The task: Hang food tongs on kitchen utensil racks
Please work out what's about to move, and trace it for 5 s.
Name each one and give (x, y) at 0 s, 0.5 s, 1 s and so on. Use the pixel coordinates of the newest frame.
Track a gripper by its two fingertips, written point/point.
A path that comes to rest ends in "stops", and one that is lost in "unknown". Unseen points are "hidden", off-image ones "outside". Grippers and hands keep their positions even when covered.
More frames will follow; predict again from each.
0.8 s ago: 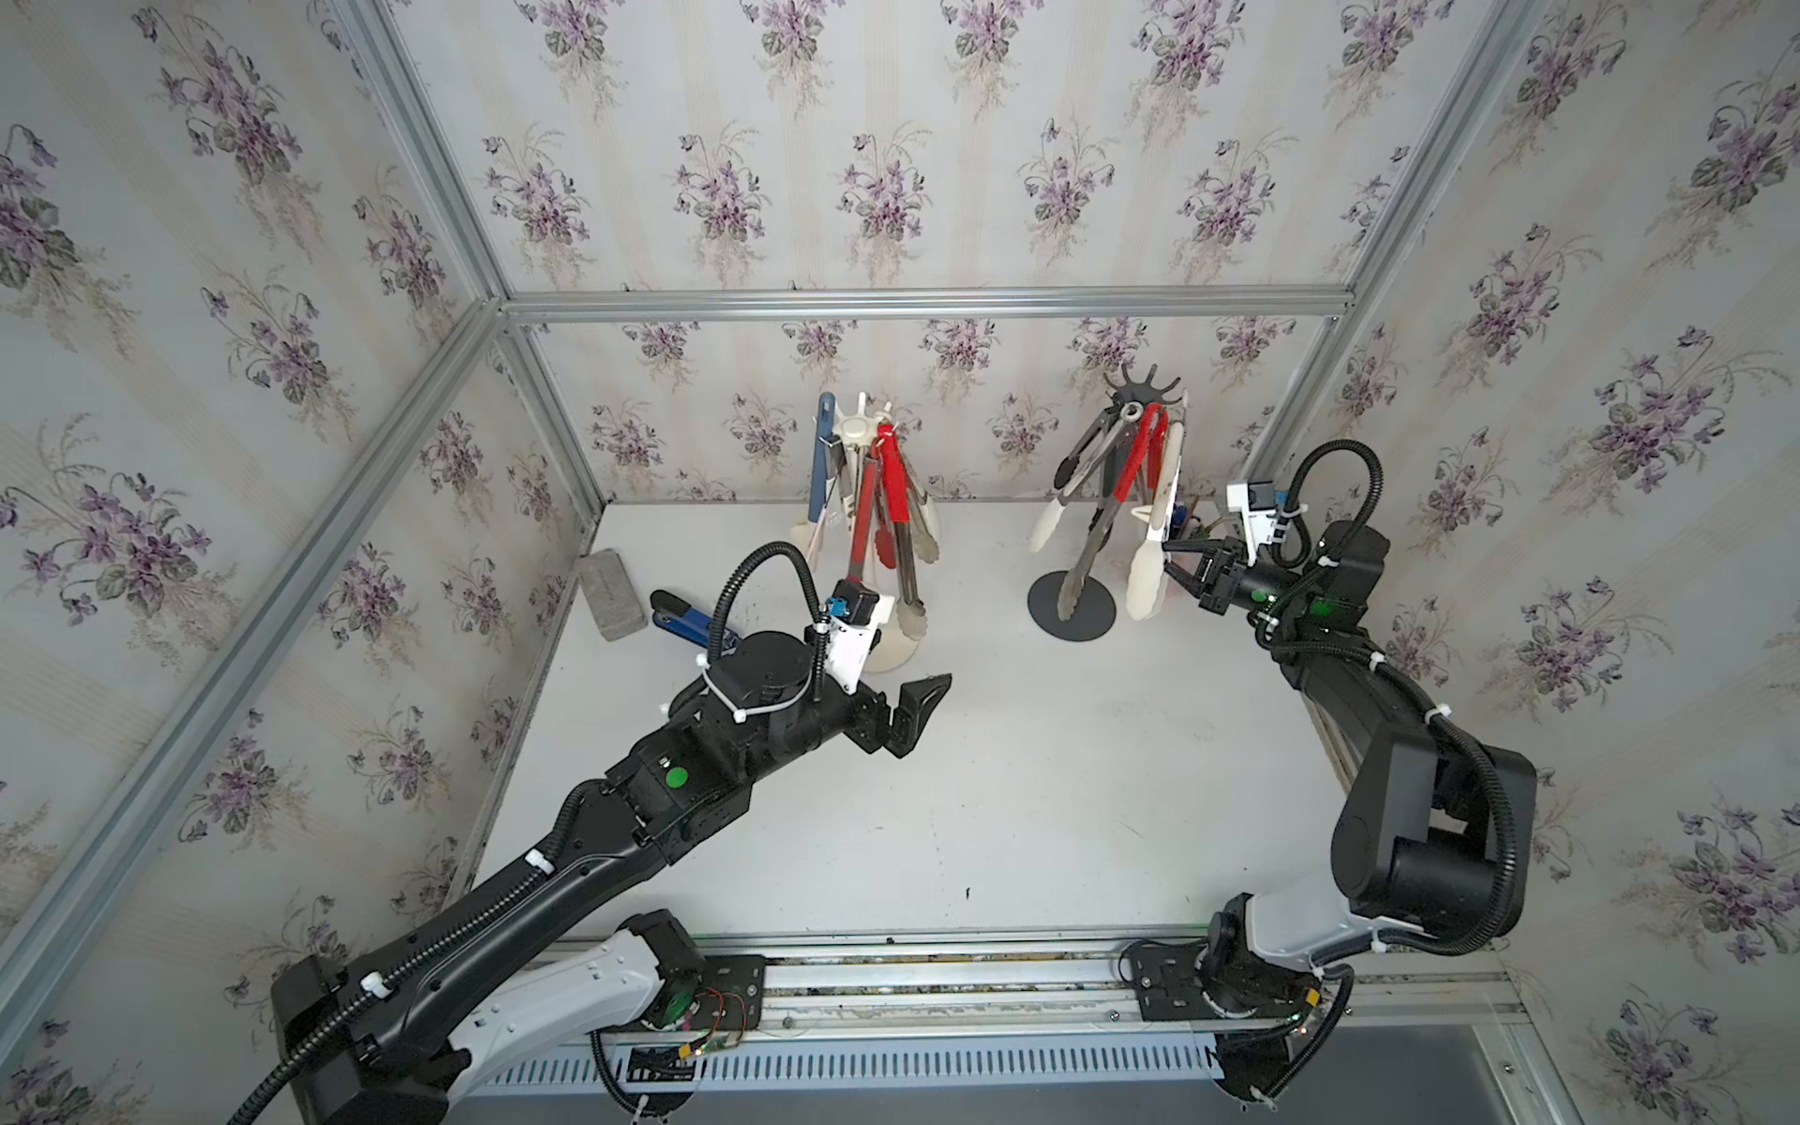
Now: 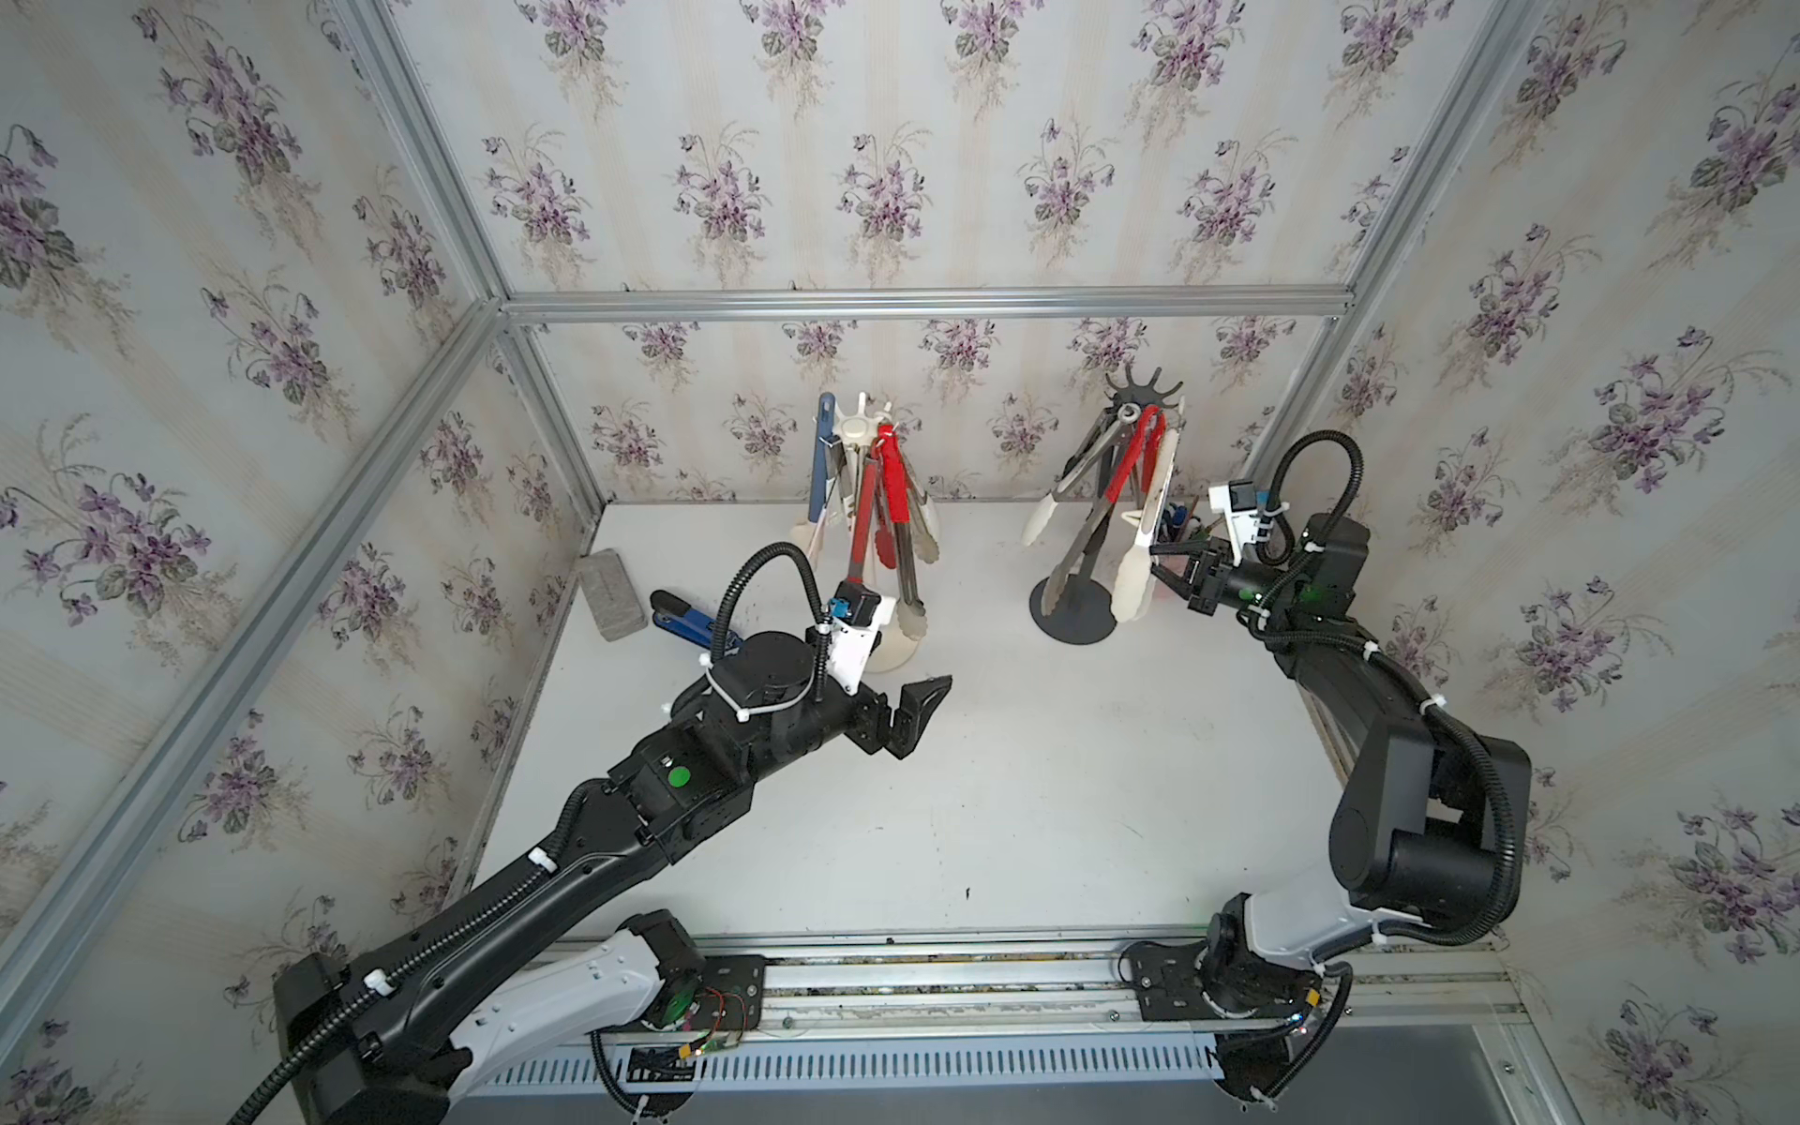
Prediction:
robot's left gripper: (880, 636)/(947, 682) (881, 637)/(948, 683) (881, 637)/(948, 683) (877, 641)/(943, 687) (877, 643)/(943, 689) (877, 643)/(943, 689) (876, 642)/(943, 688) (879, 643)/(946, 687) (864, 642)/(934, 681) (739, 663)/(816, 668) (695, 657)/(768, 651)
robot's right gripper: (1136, 553)/(1136, 552) (1137, 548)/(1138, 547) (1138, 550)/(1138, 549) (1145, 553)/(1146, 552) (1143, 552)/(1144, 552) (1138, 561)/(1140, 560) (1149, 561)/(1170, 558) (1170, 575)/(1206, 574) (1184, 600)/(1242, 600) (1207, 661)/(1277, 679) (1199, 671)/(1260, 699)

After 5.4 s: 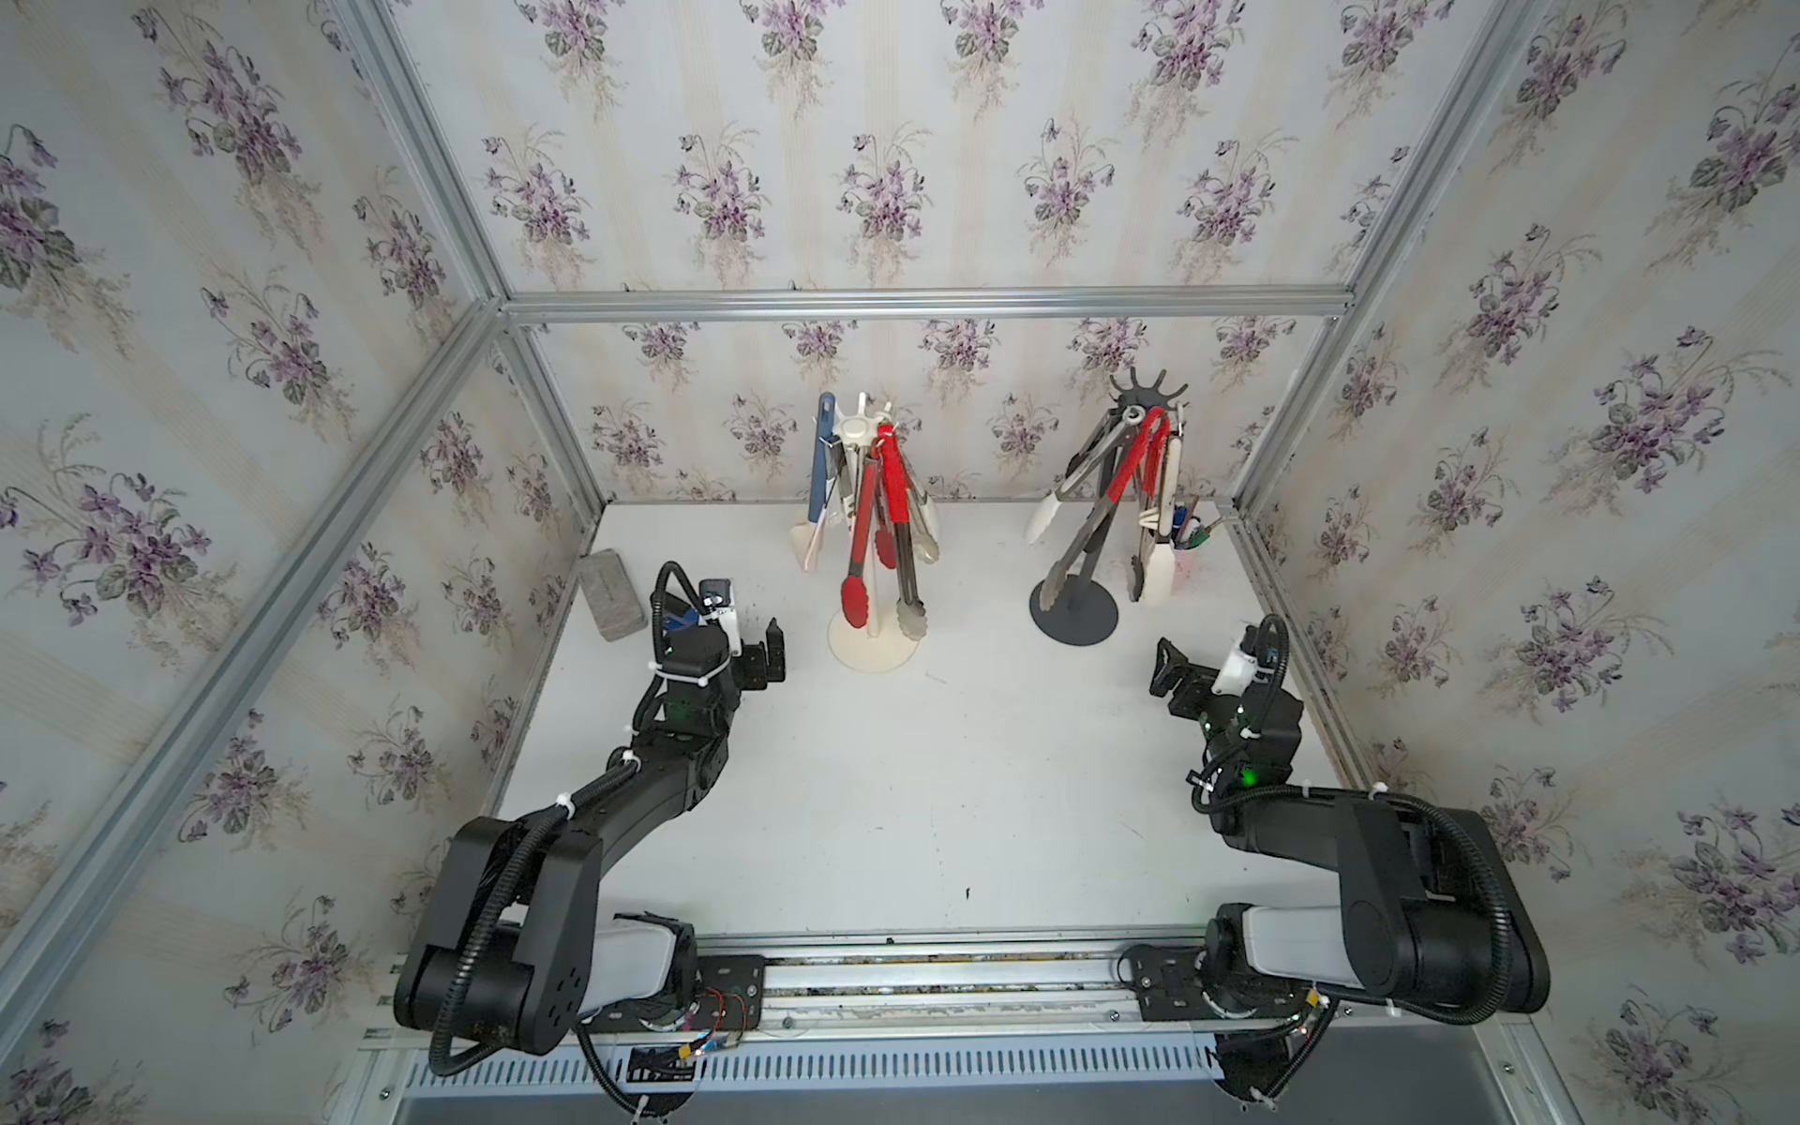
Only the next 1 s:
robot's left gripper: (701, 624)/(773, 625) (706, 659)/(777, 668) (704, 652)/(772, 657)

